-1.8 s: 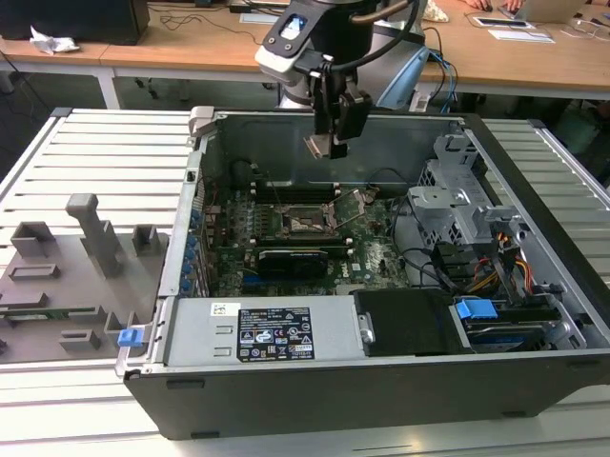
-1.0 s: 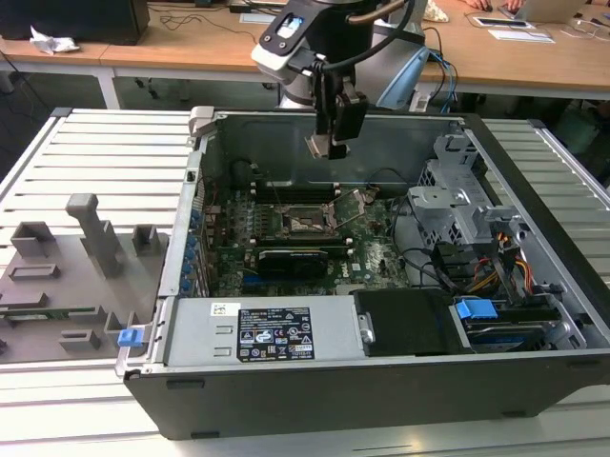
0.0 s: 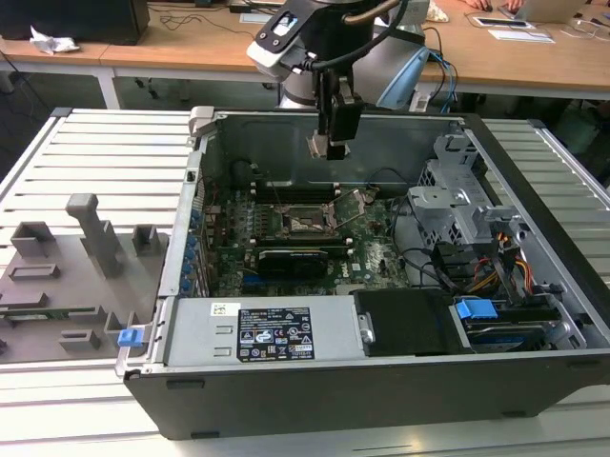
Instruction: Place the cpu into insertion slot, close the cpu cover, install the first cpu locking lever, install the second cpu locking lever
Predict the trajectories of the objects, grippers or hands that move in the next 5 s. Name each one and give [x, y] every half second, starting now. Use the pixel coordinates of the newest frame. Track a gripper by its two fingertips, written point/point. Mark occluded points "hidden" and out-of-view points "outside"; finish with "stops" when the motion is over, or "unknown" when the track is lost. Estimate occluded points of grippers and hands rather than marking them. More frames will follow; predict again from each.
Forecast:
silver square CPU: [329, 145] [329, 145] [329, 145] [330, 146] [329, 146] [327, 149] [325, 152] stops
gripper: [334, 160]/[326, 140] [333, 161]/[328, 140] [332, 161]/[329, 141] [332, 162]/[329, 141] [331, 162]/[330, 142] [327, 164]/[328, 143] [324, 168]/[325, 147] stops

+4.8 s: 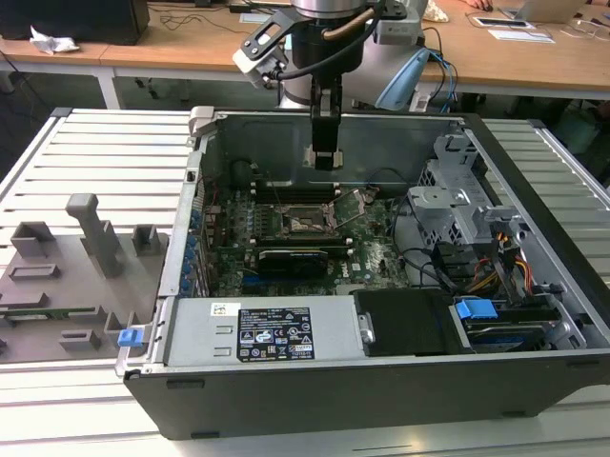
silver square CPU: [324, 156] [324, 157] [323, 158] [323, 159] [323, 160] [323, 161] [323, 161] [323, 164] [322, 168] [321, 172] [320, 176]
gripper: [324, 171]/[324, 150] [324, 172]/[324, 151] [323, 173]/[324, 152] [323, 173]/[324, 153] [323, 174]/[324, 153] [323, 175]/[324, 154] [323, 176]/[324, 155] [323, 178]/[323, 157] [322, 180]/[323, 160] [322, 185]/[322, 164] [321, 191]/[321, 170]

